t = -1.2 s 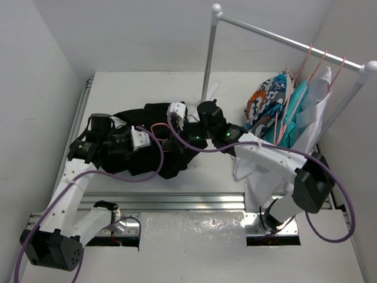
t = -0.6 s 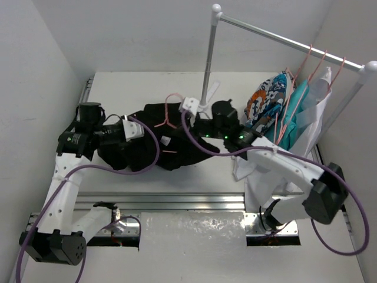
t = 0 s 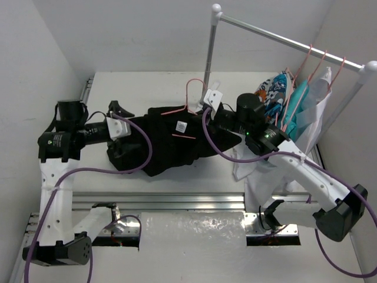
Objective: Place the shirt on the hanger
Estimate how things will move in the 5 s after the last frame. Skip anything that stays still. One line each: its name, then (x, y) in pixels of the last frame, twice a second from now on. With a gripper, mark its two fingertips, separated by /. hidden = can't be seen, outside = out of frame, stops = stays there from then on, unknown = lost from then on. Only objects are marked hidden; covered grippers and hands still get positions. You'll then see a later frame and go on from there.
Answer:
black shirt: (170, 139) (165, 109) (165, 125) (165, 139) (165, 143) (164, 144) (161, 144) (160, 144) (157, 139) (153, 125) (163, 115)
pink hanger: (185, 119) (167, 80) (163, 99) (162, 115) (162, 120) (161, 123) (160, 119) (160, 118) (159, 111) (157, 89) (178, 74)
robot's left gripper: (136, 118)/(142, 144) (134, 87)/(146, 114) (138, 97)/(146, 120) (139, 104)/(147, 129) (155, 122)/(157, 129) (147, 121)/(151, 126) (145, 116)/(149, 121) (145, 116)/(149, 121) (143, 108)/(148, 112) (141, 87)/(147, 90) (167, 69)/(172, 71)
robot's right gripper: (192, 115)/(192, 115) (173, 76)/(174, 76) (171, 106)/(171, 106) (172, 115)/(172, 115) (170, 123)/(170, 122) (178, 107)/(192, 88) (190, 127)/(200, 116) (190, 130)/(194, 125) (187, 114)/(187, 114) (168, 132)/(181, 116) (194, 156)/(210, 141)

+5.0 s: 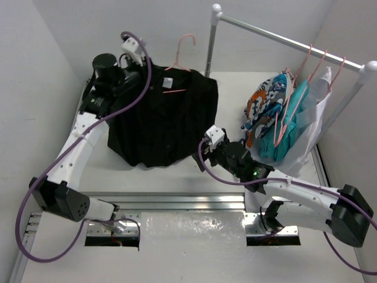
black shirt: (162, 115) (181, 107) (200, 100) (208, 104) (214, 108) (218, 113) (219, 114) (226, 108) (232, 104) (231, 105) (230, 107)
pink hanger: (177, 74) (207, 68) (232, 50) (247, 55) (253, 59) (251, 64) (251, 65) (254, 62) stops
robot's left gripper: (163, 70)/(168, 72) (196, 61)/(201, 65) (218, 39)/(224, 42) (240, 51)/(245, 54) (231, 62)/(246, 70) (217, 51)/(238, 62) (154, 51)/(178, 61) (131, 72)/(156, 82) (133, 78)/(158, 88) (129, 114)/(149, 121) (119, 140)/(138, 144)
robot's right gripper: (193, 155)/(209, 140) (194, 155)/(211, 143) (197, 158)/(214, 147) (199, 158)/(216, 147) (200, 165)/(216, 153) (198, 169)/(210, 158) (177, 156)/(178, 155) (200, 141)/(202, 140) (215, 136)/(227, 132) (203, 155)/(219, 144) (211, 178)/(227, 168)

